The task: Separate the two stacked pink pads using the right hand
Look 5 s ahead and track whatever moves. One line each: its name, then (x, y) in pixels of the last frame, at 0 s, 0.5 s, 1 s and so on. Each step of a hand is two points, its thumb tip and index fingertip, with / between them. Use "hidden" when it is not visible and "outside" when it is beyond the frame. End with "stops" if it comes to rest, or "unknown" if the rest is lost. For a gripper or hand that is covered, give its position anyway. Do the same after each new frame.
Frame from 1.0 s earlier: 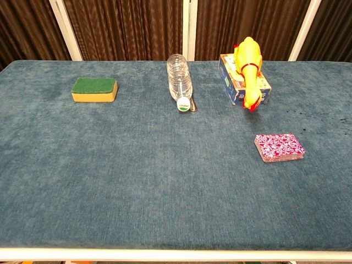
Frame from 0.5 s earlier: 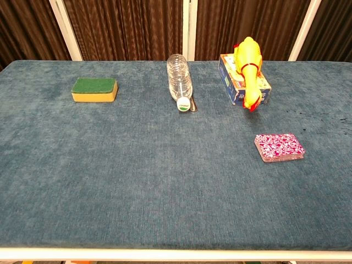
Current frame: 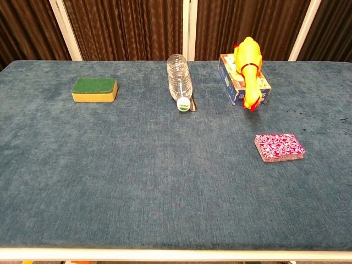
pink patterned pad of cards: (280, 145) (280, 145) (280, 145) (280, 145) (280, 145) (279, 145) (276, 143) (264, 141) (225, 148) (205, 150) (207, 153)
right hand: outside (330, 157)/(304, 122) (299, 155)/(274, 122) (289, 157)/(265, 127) (288, 160)/(267, 134) (287, 158)/(267, 134) (284, 155)/(266, 131) (272, 153)/(254, 128) (233, 160)/(214, 135) (214, 163)/(194, 135) (230, 162)/(200, 124)

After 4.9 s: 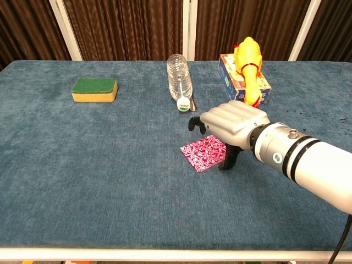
pink patterned pad of cards: hidden (278, 147) (278, 147) (278, 147) (278, 147) (278, 146) (277, 143) (271, 145) (261, 175) (254, 186) (255, 188)
right hand: (221, 168)/(191, 130) (266, 138)/(237, 101) (294, 150)/(263, 116) (296, 159)/(269, 131) (289, 161)/(264, 135) (284, 158)/(263, 135) (283, 156)/(263, 132) (278, 158)/(255, 133) (271, 190)/(244, 164) (265, 201)/(234, 173) (269, 201)/(228, 164)

